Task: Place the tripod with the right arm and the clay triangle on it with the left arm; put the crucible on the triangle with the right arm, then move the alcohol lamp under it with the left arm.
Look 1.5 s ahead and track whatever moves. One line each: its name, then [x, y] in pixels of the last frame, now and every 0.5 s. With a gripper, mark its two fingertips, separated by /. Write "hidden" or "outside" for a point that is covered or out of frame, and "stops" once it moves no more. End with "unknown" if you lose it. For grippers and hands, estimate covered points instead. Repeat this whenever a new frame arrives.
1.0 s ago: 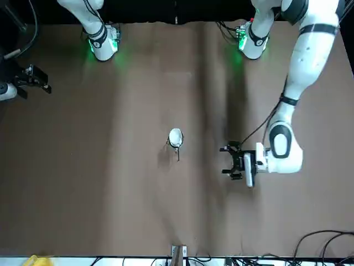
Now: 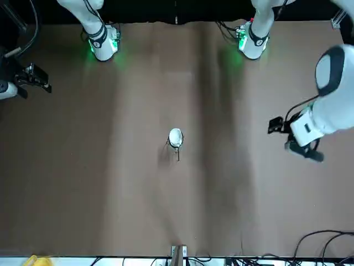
right gripper: [269, 133]/[287, 146] [285, 110]/[308, 116] [288, 107]/[312, 111] [289, 108]/[314, 112]

